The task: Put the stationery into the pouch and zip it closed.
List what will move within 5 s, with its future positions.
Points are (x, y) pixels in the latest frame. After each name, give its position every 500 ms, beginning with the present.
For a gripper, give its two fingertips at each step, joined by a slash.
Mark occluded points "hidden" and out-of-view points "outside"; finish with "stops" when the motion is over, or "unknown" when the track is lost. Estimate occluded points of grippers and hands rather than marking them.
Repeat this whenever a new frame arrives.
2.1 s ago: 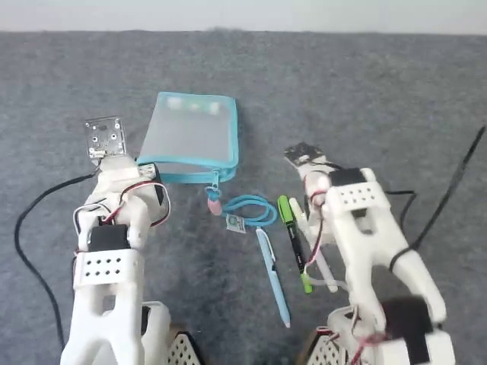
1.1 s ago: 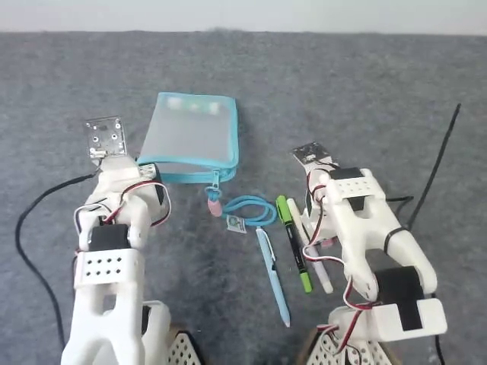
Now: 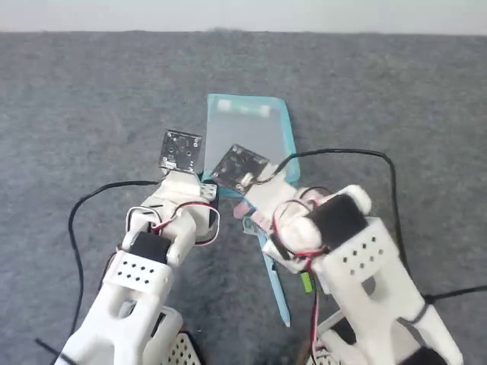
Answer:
blue-trimmed mesh zipper pouch: (249, 146) (256, 148) (250, 150) (241, 150) (236, 149) (233, 146) (221, 137) (220, 134) (233, 138) (240, 141) (239, 141)
pink highlighter: (266, 222) hidden (259, 187) (247, 196) (237, 202) hidden hidden hidden (217, 121) stops
left gripper: (205, 179)/(211, 179) (210, 180)/(216, 181) (205, 179)/(210, 180) (191, 176)/(196, 177) (184, 175)/(189, 176) (181, 174)/(186, 174) (194, 173)/(199, 174) (201, 171)/(206, 172) (202, 173)/(207, 173) (196, 173)/(202, 174) (193, 173)/(199, 173)
right gripper: (260, 225)/(269, 217) (244, 198)/(253, 190) (251, 191)/(261, 184) (242, 199)/(251, 191) (232, 205)/(242, 197) (224, 196)/(233, 189) (234, 162)/(244, 155) (227, 153)/(242, 144) (260, 161)/(279, 152) (293, 213)/(312, 204) (300, 248)/(318, 240)

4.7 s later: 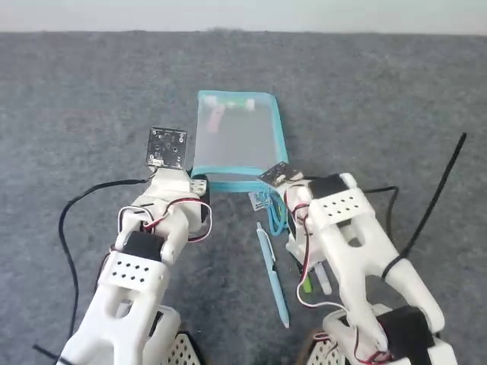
blue-trimmed mesh zipper pouch: (239, 141) (239, 141) (239, 141) (239, 141) (239, 141) (239, 141) (217, 135) (221, 135) (223, 135) stops
pink highlighter: (215, 119) (215, 119) (215, 119) (215, 119) (215, 119) (215, 119) (187, 119) (191, 119) (193, 118) stops
cream and lilac pen: (310, 246) (311, 245) (320, 236) (332, 205) (288, 221) (279, 211) (247, 162) (214, 131) (215, 130) stops
right gripper: (298, 244)/(317, 235) (304, 248)/(319, 241) (316, 237)/(324, 233) (332, 212)/(340, 208) (287, 226)/(294, 220) (274, 212)/(282, 206) (243, 163)/(251, 157) (235, 148)/(253, 139) (256, 189)/(274, 181) (276, 231)/(295, 223) (286, 246)/(303, 239)

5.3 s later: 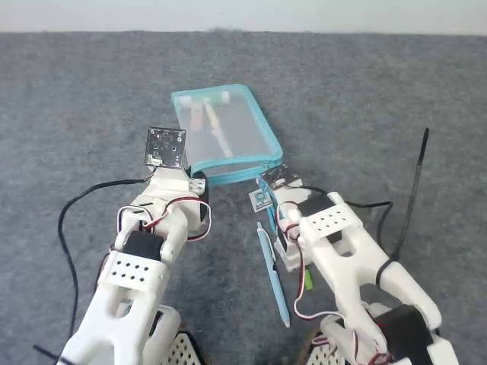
blue-trimmed mesh zipper pouch: (226, 135) (226, 135) (226, 135) (228, 135) (228, 135) (228, 135) (228, 135) (227, 135) (216, 128) (215, 128) (212, 130)
pink highlighter: (196, 117) (196, 117) (196, 117) (199, 116) (199, 116) (199, 116) (199, 116) (199, 116) (188, 116) stops
cream and lilac pen: (218, 129) (218, 129) (218, 129) (220, 128) (220, 128) (220, 128) (220, 128) (219, 128) (212, 127) (209, 127) (207, 127)
green and black marker: (294, 242) (294, 240) (330, 214) (275, 207) (276, 211) (277, 215) (272, 212) (261, 189) (248, 137) (233, 128) (226, 126)
left gripper: (193, 170)/(198, 171) (193, 170)/(198, 171) (193, 170)/(198, 171) (193, 169)/(198, 170) (193, 169)/(198, 170) (193, 169)/(198, 170) (193, 169)/(198, 170) (193, 170)/(198, 171) (193, 167)/(198, 168) (193, 167)/(198, 168) (181, 165)/(186, 166)
right gripper: (287, 245)/(302, 238) (290, 241)/(298, 237) (327, 216)/(335, 211) (276, 214)/(283, 208) (276, 217)/(282, 211) (275, 220)/(282, 213) (270, 216)/(277, 210) (258, 192)/(265, 186) (245, 141)/(253, 135) (240, 139)/(259, 130) (245, 181)/(264, 171)

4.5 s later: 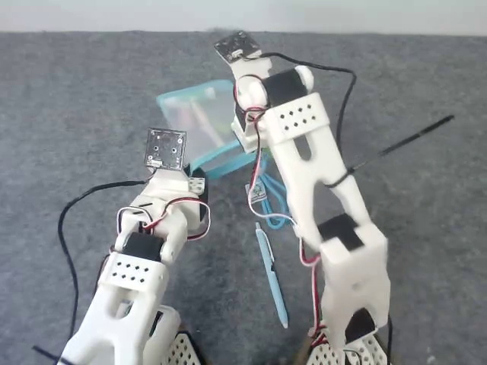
blue-trimmed mesh zipper pouch: (215, 128) (212, 130) (209, 132) (203, 135) (202, 135) (202, 135) (202, 135) (208, 133) (212, 132) (218, 133) (229, 134)
pink highlighter: (186, 116) (186, 115) (187, 114) (185, 113) (184, 113) (184, 113) (184, 113) (186, 113) (187, 113) (192, 112) (201, 112)
cream and lilac pen: (209, 127) (207, 127) (204, 126) (199, 127) (198, 127) (198, 127) (198, 127) (202, 126) (205, 125) (211, 126) (221, 127)
green and black marker: (233, 128) (226, 126) (220, 125) (214, 125) (213, 125) (213, 125) (213, 125) (216, 123) (218, 122) (224, 123) (234, 123)
light blue ballpoint pen: (272, 275) (272, 275) (272, 275) (272, 275) (272, 277) (303, 256) (327, 222) (334, 212) (335, 214) (322, 213) (300, 211)
left gripper: (193, 167)/(198, 168) (181, 165)/(186, 166) (169, 163)/(174, 163) (155, 161)/(161, 161) (153, 161)/(159, 161) (153, 161)/(158, 161) (153, 161)/(158, 161) (161, 161)/(166, 161) (166, 160)/(171, 160) (175, 162)/(180, 163) (190, 165)/(196, 166)
right gripper: (240, 139)/(259, 130) (245, 181)/(264, 171) (251, 223)/(270, 212) (255, 248)/(272, 236) (259, 252)/(269, 247) (291, 235)/(299, 230) (315, 204)/(323, 199) (322, 200)/(335, 193) (327, 212)/(338, 206) (318, 216)/(327, 211) (298, 215)/(305, 210)

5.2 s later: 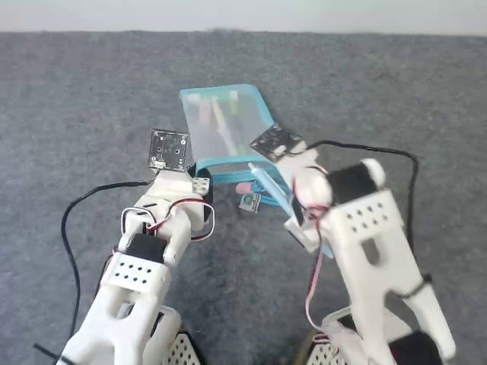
blue-trimmed mesh zipper pouch: (233, 134) (234, 134) (234, 134) (218, 129) (227, 132) (235, 136) (228, 135) (221, 136) stops
pink highlighter: (205, 112) (205, 113) (206, 113) (188, 117) (196, 117) (208, 116) (203, 116) (199, 118) stops
cream and lilac pen: (224, 127) (226, 127) (227, 128) (212, 128) (218, 129) (229, 130) (223, 128) (219, 131) stops
green and black marker: (238, 123) (240, 124) (241, 124) (225, 120) (232, 123) (241, 125) (235, 125) (231, 129) stops
light blue ballpoint pen: (291, 211) (279, 186) (268, 161) (251, 145) (246, 144) (257, 137) (250, 133) (244, 134) stops
left gripper: (196, 167)/(202, 167) (199, 167)/(204, 168) (201, 168)/(206, 169) (202, 168)/(207, 169) (205, 170)/(211, 171) (204, 170)/(209, 171) (191, 162)/(196, 162) (176, 157)/(182, 157) (173, 155)/(178, 156) (175, 156)/(180, 157) (178, 157)/(183, 158)
right gripper: (289, 215)/(297, 209) (275, 189)/(283, 182) (262, 162)/(270, 156) (247, 144)/(256, 139) (239, 135)/(256, 127) (261, 157)/(280, 148) (264, 189)/(281, 177) (263, 183)/(282, 165) (261, 170)/(284, 134) (259, 167)/(274, 135) (257, 167)/(261, 144)

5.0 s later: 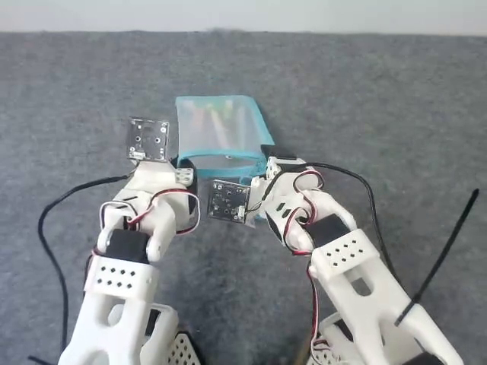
blue-trimmed mesh zipper pouch: (223, 137) (223, 138) (221, 138) (221, 145) (210, 156) (209, 158) (207, 160) (190, 160) (174, 159) (170, 161) (169, 161)
pink highlighter: (198, 119) (199, 119) (199, 119) (199, 131) (190, 147) (186, 149) (183, 152) (169, 147) (155, 142) (152, 141) (152, 140)
cream and lilac pen: (221, 132) (221, 132) (220, 133) (221, 142) (203, 156) (198, 158) (193, 160) (180, 157) (166, 154) stops
green and black marker: (232, 130) (232, 130) (231, 131) (231, 141) (215, 150) (210, 152) (206, 154) (193, 153) (181, 152) stops
light blue ballpoint pen: (244, 134) (244, 134) (243, 135) hidden (227, 144) (224, 147) (221, 150) hidden hidden hidden (194, 153)
left gripper: (178, 157)/(183, 158) (181, 159)/(186, 160) (178, 157)/(183, 159) (183, 162)/(210, 165) (211, 184)/(239, 199) (205, 183)/(238, 203) (199, 182)/(237, 208) (186, 177)/(227, 199) (173, 171)/(217, 190) (170, 172)/(215, 188) (169, 169)/(210, 187)
right gripper: (257, 167)/(261, 144) (260, 163)/(266, 146) (259, 163)/(264, 157) (263, 154)/(268, 149) (267, 142)/(272, 137) (266, 150)/(271, 145) (265, 158)/(270, 154) (240, 164)/(245, 159) (216, 170)/(220, 165) (209, 173)/(215, 163) (213, 178)/(230, 149)

